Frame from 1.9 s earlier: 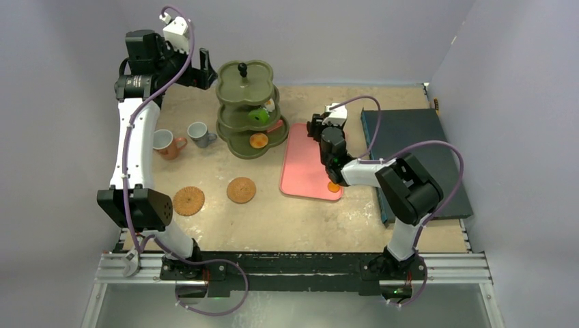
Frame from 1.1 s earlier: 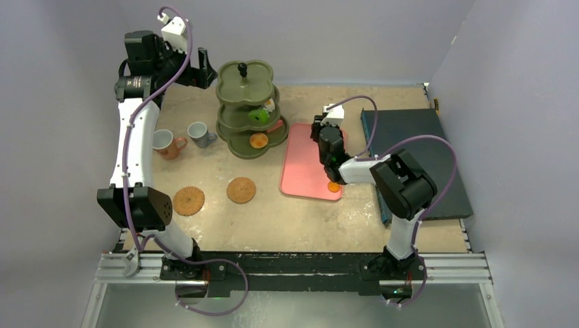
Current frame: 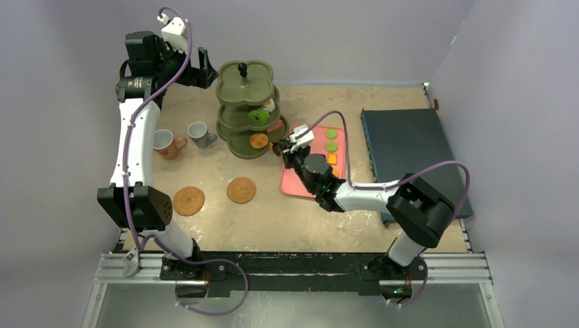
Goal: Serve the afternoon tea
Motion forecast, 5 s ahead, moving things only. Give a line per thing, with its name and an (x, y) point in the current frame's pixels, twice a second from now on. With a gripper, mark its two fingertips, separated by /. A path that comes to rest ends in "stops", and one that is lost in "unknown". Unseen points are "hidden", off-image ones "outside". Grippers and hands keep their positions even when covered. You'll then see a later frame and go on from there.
orange oval pastry: (275, 147) (244, 151) (242, 146) (245, 145) (247, 146) (249, 147) stops
robot's left gripper: (191, 66)/(217, 73) (191, 66)/(217, 73) (192, 70)/(217, 77) (194, 71)/(219, 78) (193, 70)/(218, 78) (215, 69)/(232, 78) (249, 72)/(260, 82) (248, 78)/(255, 82) (243, 72)/(255, 78) (230, 58)/(254, 70) (202, 56)/(228, 65)
robot's right gripper: (281, 141)/(282, 141) (248, 147)/(249, 146) (239, 145)/(241, 144) (240, 150)/(247, 144) (242, 149)/(252, 142) (274, 144)/(284, 139) (323, 130)/(335, 129) (336, 134)/(348, 134) (334, 130)/(346, 131) (331, 132)/(343, 133) (329, 133)/(337, 133)

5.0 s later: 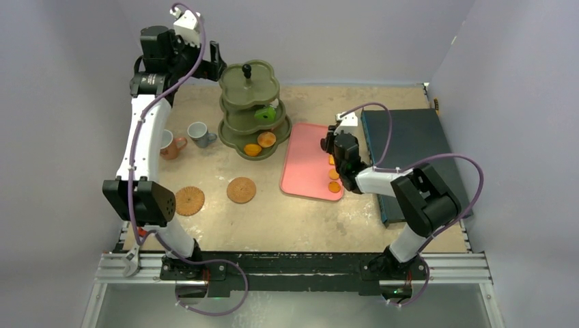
green round cookie: hidden (299, 114) (261, 132) (250, 123) stops
robot's left gripper: (200, 56)/(226, 65) (190, 57)/(218, 65) (189, 58)/(218, 67) (188, 59)/(217, 67) (189, 62)/(217, 70) stops
robot's right gripper: (329, 133)/(336, 133) (307, 107)/(315, 106) (270, 122)/(278, 120) (260, 115)/(268, 113) (255, 116)/(265, 115) (261, 112)/(274, 110) (262, 117)/(272, 115) (257, 120)/(264, 118) (263, 122)/(271, 121) (323, 128)/(332, 129) (335, 132)/(348, 133)

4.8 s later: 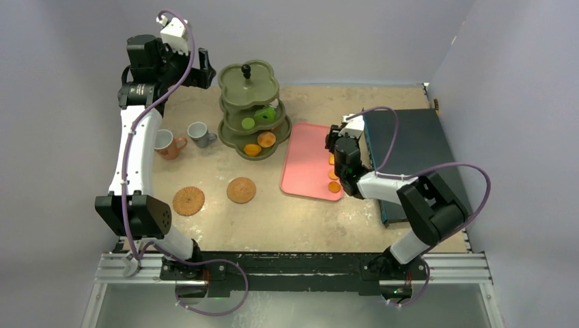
green round cookie: hidden hidden hidden (304, 89) (280, 84) (261, 85) stops
robot's right gripper: (333, 131)/(346, 132) (333, 126)/(346, 128) (334, 124)/(343, 125) (331, 107)/(339, 108) (282, 58)/(291, 56) (267, 78)/(275, 76) (264, 79)/(277, 76) (266, 73)/(280, 69) (306, 108)/(321, 105) (328, 146)/(342, 146) (333, 146)/(346, 147)

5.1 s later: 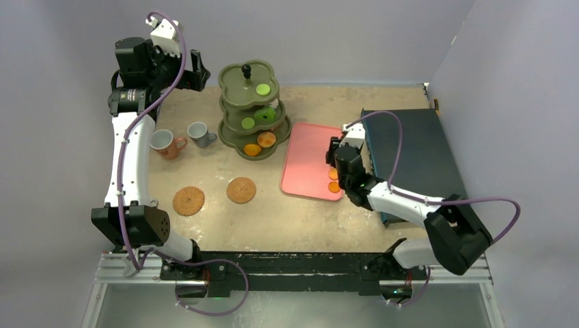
orange square biscuit: hidden hidden (313, 121) (283, 100) (238, 86) (235, 88) hidden (236, 94) stops
robot's right gripper: (333, 146)/(346, 147) (332, 148)/(345, 149) (333, 145)/(342, 146) (296, 80)/(306, 80) (247, 81)/(256, 78) (242, 84)/(250, 81) (238, 86)/(252, 81) (256, 78)/(271, 73) (309, 133)/(322, 131) (328, 156)/(341, 155) (332, 160)/(345, 160)

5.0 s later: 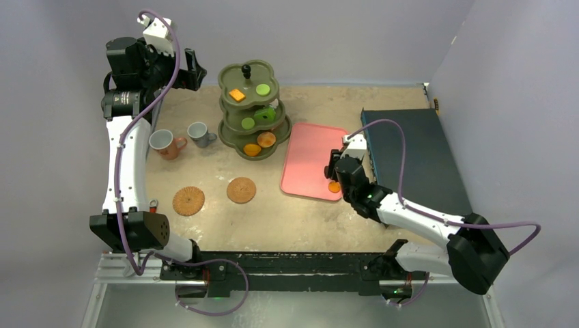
robot's right gripper: (332, 160)/(345, 160) (333, 162)/(346, 162) (335, 161)/(344, 161) (309, 97)/(319, 97) (271, 56)/(281, 54) (263, 57)/(272, 55) (260, 56)/(275, 53) (294, 74)/(310, 71) (327, 140)/(341, 139) (335, 159)/(348, 159) (335, 165)/(348, 165)

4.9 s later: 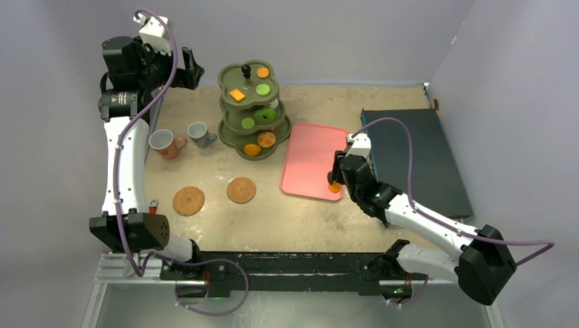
robot's right gripper: (335, 164)/(348, 164) (332, 170)/(345, 170) (329, 172)/(342, 172) (327, 174)/(340, 173) (326, 169)/(336, 168) (290, 105)/(300, 103) (236, 61)/(246, 58) (220, 67)/(230, 63) (226, 64)/(237, 60) (225, 63)/(241, 57) (234, 56)/(249, 51)

